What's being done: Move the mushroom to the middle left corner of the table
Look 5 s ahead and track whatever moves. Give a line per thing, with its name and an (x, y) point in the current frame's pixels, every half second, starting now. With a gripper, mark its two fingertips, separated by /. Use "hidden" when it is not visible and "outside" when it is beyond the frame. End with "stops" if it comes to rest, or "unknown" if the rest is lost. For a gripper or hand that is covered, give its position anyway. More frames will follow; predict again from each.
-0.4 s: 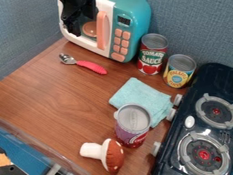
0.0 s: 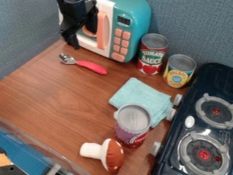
plush mushroom: (106, 154) (106, 154) (106, 154) (106, 154) (107, 154) (111, 155) (112, 157) (105, 154) (88, 127) (71, 100) (53, 73)
black robot gripper: (77, 49)/(95, 34) (78, 79)/(102, 70) (78, 109)/(109, 106) (83, 129)/(115, 131) (91, 139)/(121, 145) (98, 145)/(127, 152) (105, 149)/(128, 156) (104, 147)/(116, 151) (86, 120)/(97, 122) (69, 94)/(79, 92) (51, 67)/(60, 62)

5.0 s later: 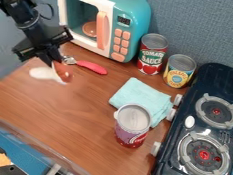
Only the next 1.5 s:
plush mushroom: (53, 73) (51, 72) (49, 70) (47, 69)
black robot gripper: (51, 67)/(60, 62) (47, 67)/(58, 61) (42, 66)/(56, 59) (37, 66)/(54, 57)

